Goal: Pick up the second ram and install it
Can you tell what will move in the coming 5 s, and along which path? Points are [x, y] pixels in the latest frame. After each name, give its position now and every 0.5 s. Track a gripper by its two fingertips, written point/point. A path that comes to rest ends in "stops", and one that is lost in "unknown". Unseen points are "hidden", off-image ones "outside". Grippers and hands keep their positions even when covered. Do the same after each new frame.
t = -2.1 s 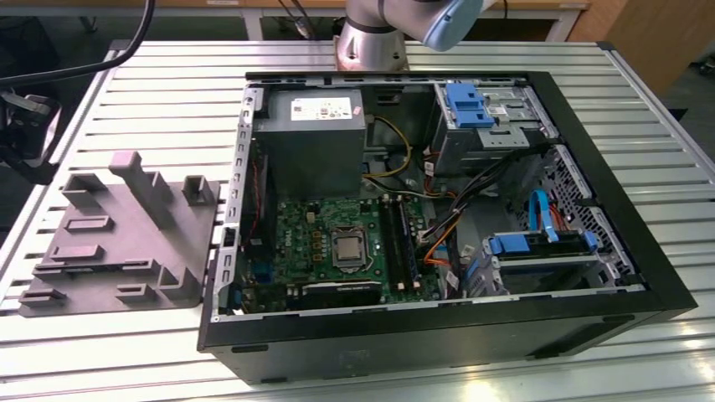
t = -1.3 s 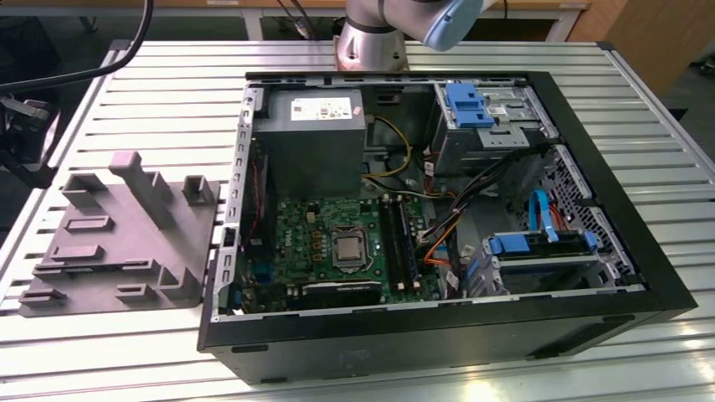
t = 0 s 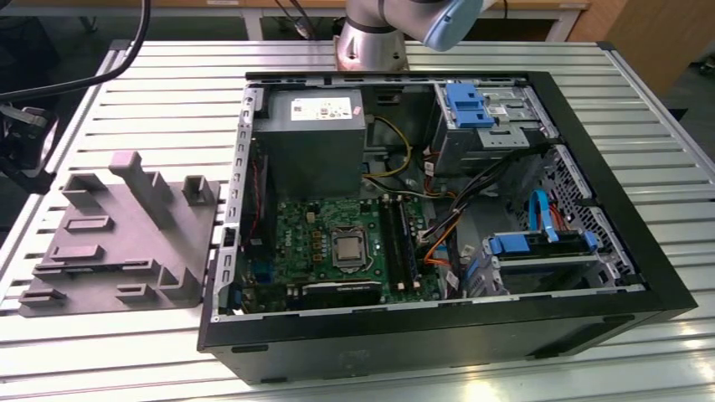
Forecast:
gripper: [41, 186]/[41, 186] [41, 187]/[40, 187] [41, 189]/[40, 189] [39, 191]/[38, 191] [36, 192]/[36, 192] [34, 194]/[34, 194] [33, 195]/[32, 195] [32, 196]/[31, 196] stops

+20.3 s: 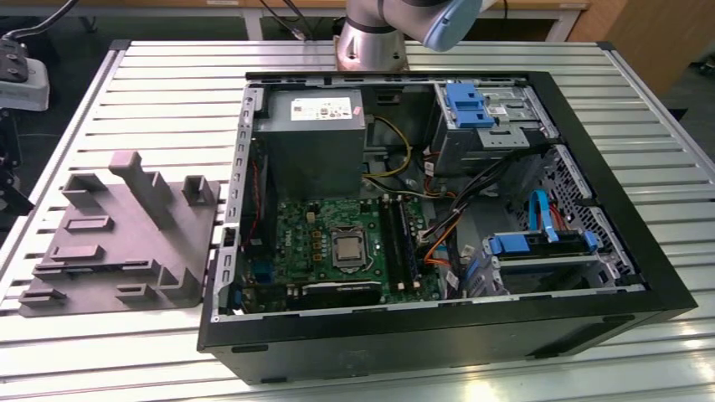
gripper: [18, 210]/[17, 211] [18, 211]/[18, 212] [19, 212]/[18, 212] [19, 212]/[19, 213] [21, 214]/[21, 214] [23, 215]/[23, 216] [25, 216]/[25, 217] [27, 218]/[26, 219] stops

